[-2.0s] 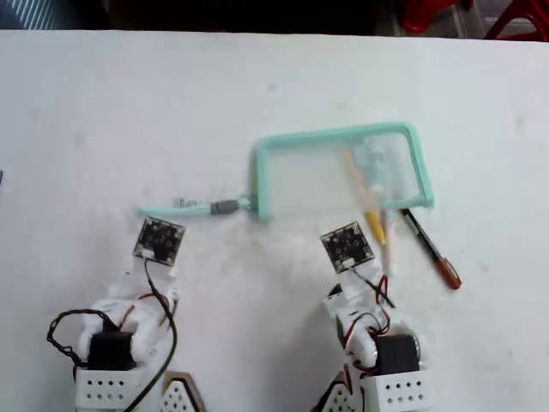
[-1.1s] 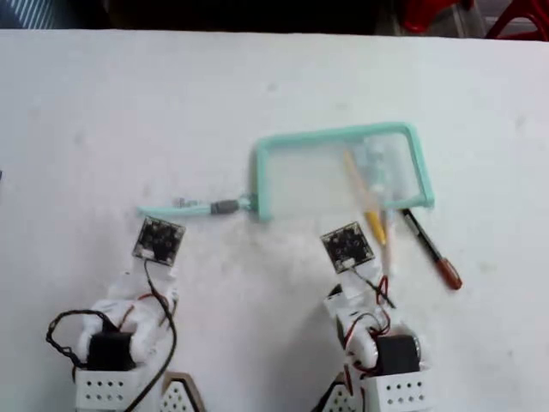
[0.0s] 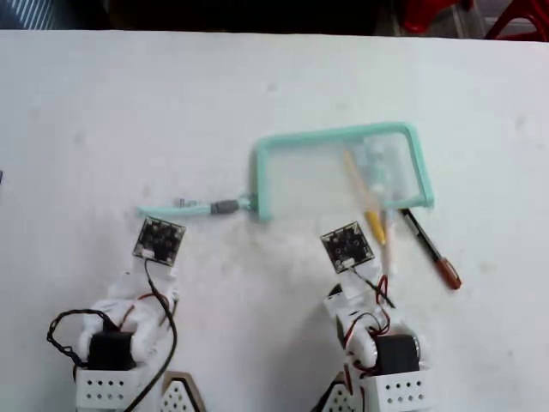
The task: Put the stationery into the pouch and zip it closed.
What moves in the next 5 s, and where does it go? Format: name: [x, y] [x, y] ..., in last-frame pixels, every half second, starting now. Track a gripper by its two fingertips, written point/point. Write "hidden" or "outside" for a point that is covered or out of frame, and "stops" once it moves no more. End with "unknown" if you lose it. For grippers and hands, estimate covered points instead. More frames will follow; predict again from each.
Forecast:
left gripper: [160, 276]/[166, 277] [160, 276]/[166, 277] [160, 276]/[166, 277] [160, 276]/[166, 277] [160, 276]/[166, 277] [160, 276]/[166, 277] [160, 276]/[166, 277] [160, 276]/[166, 277] [155, 268]/[161, 270] [142, 247]/[148, 249] [129, 223]/[134, 225]

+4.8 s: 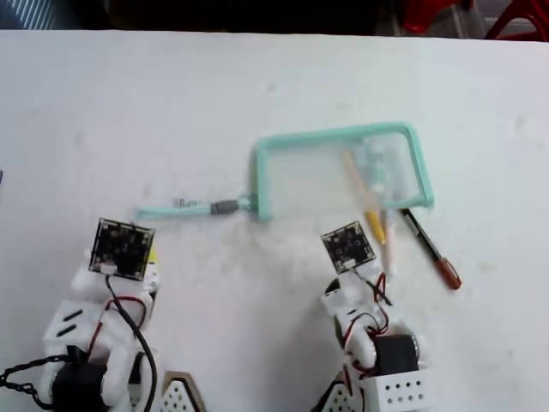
left gripper: [133, 233]/[139, 235] [122, 208]/[128, 209] [123, 189]/[128, 190] [172, 191]/[177, 193] [179, 185]/[185, 188] [187, 183]/[193, 185] [195, 189]/[201, 191] [179, 191]/[185, 192] [139, 187]/[145, 188] [102, 184]/[107, 184] [85, 181]/[90, 181]
right gripper: [344, 271]/[350, 269] [341, 266]/[347, 263] [338, 262]/[344, 259] [338, 262]/[344, 259] [338, 262]/[344, 259] [338, 262]/[344, 259] [337, 260]/[343, 257] [329, 263]/[348, 246] [308, 258]/[329, 230] [274, 253]/[296, 207] [219, 241]/[239, 179]

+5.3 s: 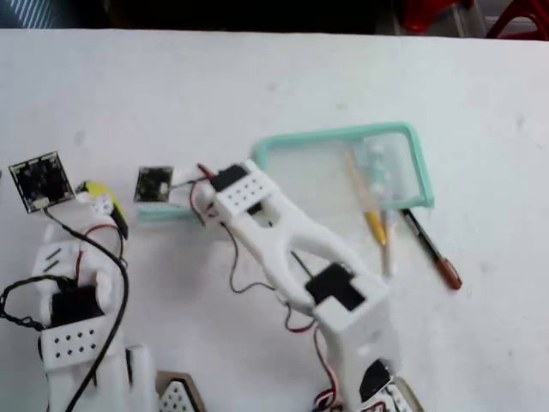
mesh pouch with mint trim: [342, 171] [342, 171] hidden hidden [259, 136] [332, 152] [246, 160] [260, 161] [298, 149] [298, 143] hidden
left gripper: [84, 181]/[89, 181] [86, 181]/[91, 181] [87, 181]/[92, 181] [88, 180]/[93, 180] [100, 179]/[106, 179] [110, 178]/[115, 178] [117, 176]/[122, 177] [122, 175]/[127, 176] [122, 175]/[127, 176] [165, 179]/[192, 179] [232, 166]/[274, 175]
right gripper: [215, 232]/[229, 185] [219, 210]/[220, 200] [256, 127]/[262, 118] [294, 43]/[303, 37] [314, 26]/[325, 21] [281, 4]/[293, 0] [250, 34]/[261, 28] [244, 42]/[256, 37] [245, 39]/[258, 33] [238, 33]/[253, 29] [231, 21]/[250, 19]

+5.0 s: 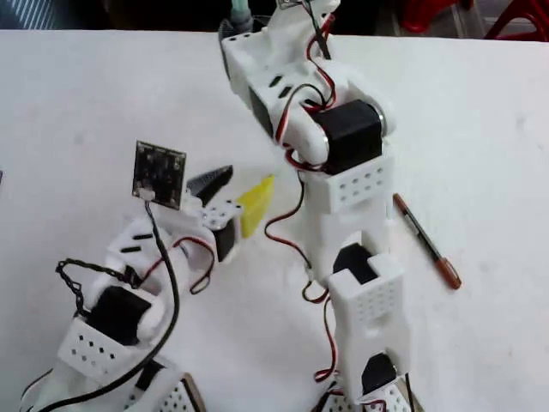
mesh pouch with mint trim: hidden [248, 163] [241, 173] [241, 174] [254, 180] [255, 186] [255, 186] [253, 190] [250, 195] [247, 185] [252, 169]
left gripper: [232, 166]/[274, 175] [215, 138]/[256, 143] [223, 135]/[252, 144] [228, 139]/[240, 141] [248, 157]/[259, 160] [241, 174]/[255, 179] [240, 175]/[255, 180] [236, 178]/[258, 184] [232, 181]/[262, 189] [233, 182]/[247, 186] [233, 166]/[249, 170]
right gripper: [231, 21]/[250, 19] [238, 28]/[258, 27] [210, 42]/[230, 42] [229, 40]/[248, 38] [280, 34]/[297, 33] [309, 43]/[330, 40] [298, 52]/[337, 43] [292, 80]/[335, 68] [287, 114]/[330, 99] [299, 128]/[345, 114] [342, 145]/[388, 138]

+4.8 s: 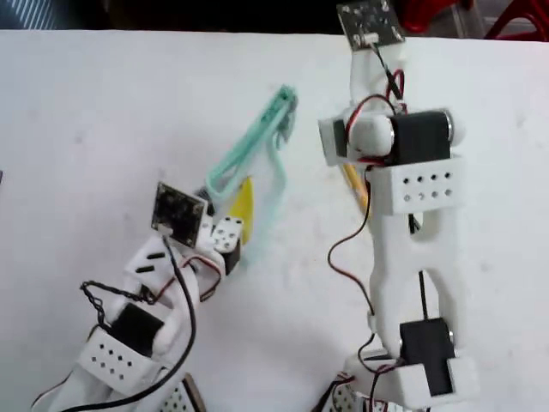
mesh pouch with mint trim: [253, 175] [249, 161] [248, 157] [251, 160] [253, 163] [253, 162] [257, 170] [256, 176] [258, 176] stops
black pen with red cap: [427, 241] [427, 241] [427, 241] [427, 241] [427, 241] [427, 241] [431, 239] [434, 239] [434, 219] [434, 200] [397, 172]
left gripper: [232, 173]/[250, 177] [234, 156]/[247, 159] [235, 150]/[247, 154] [237, 159]/[254, 165] [240, 164]/[255, 170] [242, 159]/[253, 162] [245, 167]/[256, 171] [243, 174]/[253, 178] [244, 175]/[258, 180] [245, 176]/[264, 182] [247, 176]/[267, 184]
right gripper: [339, 137]/[386, 130] [347, 157]/[391, 150] [348, 164]/[392, 158] [373, 170]/[418, 169] [404, 199]/[444, 194] [410, 222]/[441, 211] [418, 221]/[428, 216] [421, 220]/[431, 215] [423, 204]/[434, 200] [426, 187]/[437, 184] [388, 161]/[400, 157]

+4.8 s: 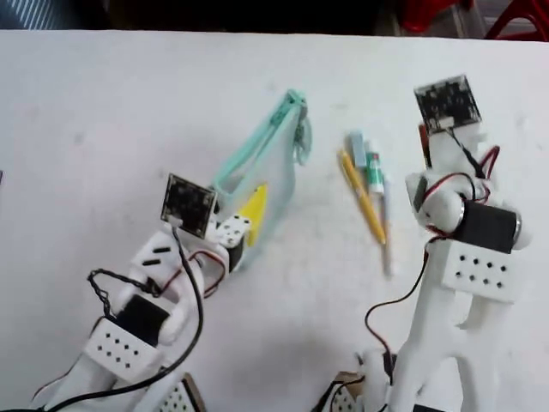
black pen with red cap: [434, 189] [341, 146] [248, 103] [223, 87] [220, 84] [209, 78] [225, 104] [244, 140] hidden hidden hidden
right gripper: [427, 178]/[438, 175] [330, 136]/[343, 131] [234, 95]/[248, 86] [207, 79]/[222, 70] [204, 75]/[219, 66] [194, 70]/[209, 61] [211, 95]/[226, 88] [231, 127]/[246, 119] [239, 135]/[278, 111] [332, 140]/[380, 127] [355, 155]/[398, 148]

